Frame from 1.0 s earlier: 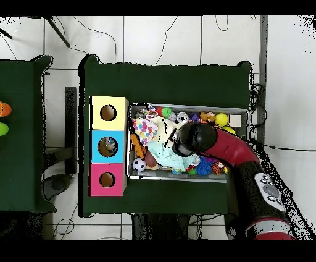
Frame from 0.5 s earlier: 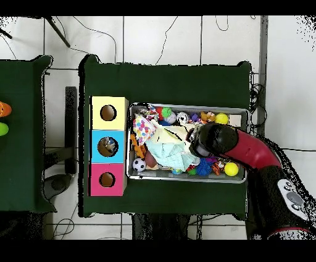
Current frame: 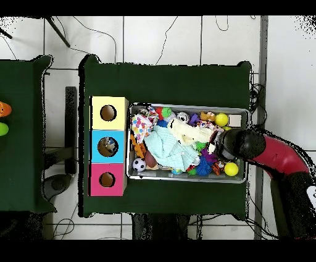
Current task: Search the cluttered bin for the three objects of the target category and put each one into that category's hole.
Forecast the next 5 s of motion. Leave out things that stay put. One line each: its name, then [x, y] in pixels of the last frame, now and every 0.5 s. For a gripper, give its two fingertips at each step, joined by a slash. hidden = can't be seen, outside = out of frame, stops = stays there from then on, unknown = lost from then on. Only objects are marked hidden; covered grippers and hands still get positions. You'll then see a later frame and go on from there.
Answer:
cream cloth: [192, 133] [200, 134] [210, 135] [203, 138] [189, 136] [185, 135] [185, 135] [178, 135] [171, 134] [171, 134] hidden
yellow ball: [222, 119] [222, 119] [222, 119] [218, 118] [211, 118] [211, 118] [211, 118] [211, 119] [211, 119] [211, 119] [214, 119]
brown plush toy: [208, 117] [208, 117] [208, 117] [204, 116] [201, 115] [202, 115] [201, 115] [200, 115] [200, 115] [201, 115] [203, 116]
gripper: [218, 142]/[218, 142] [226, 139]/[226, 139] [236, 133]/[236, 133] [226, 126]/[226, 126] [199, 122]/[199, 122] [194, 118]/[194, 118] [194, 121]/[194, 121] [183, 126]/[183, 126] [166, 131]/[166, 131] [170, 133]/[170, 133] [172, 126]/[172, 126]

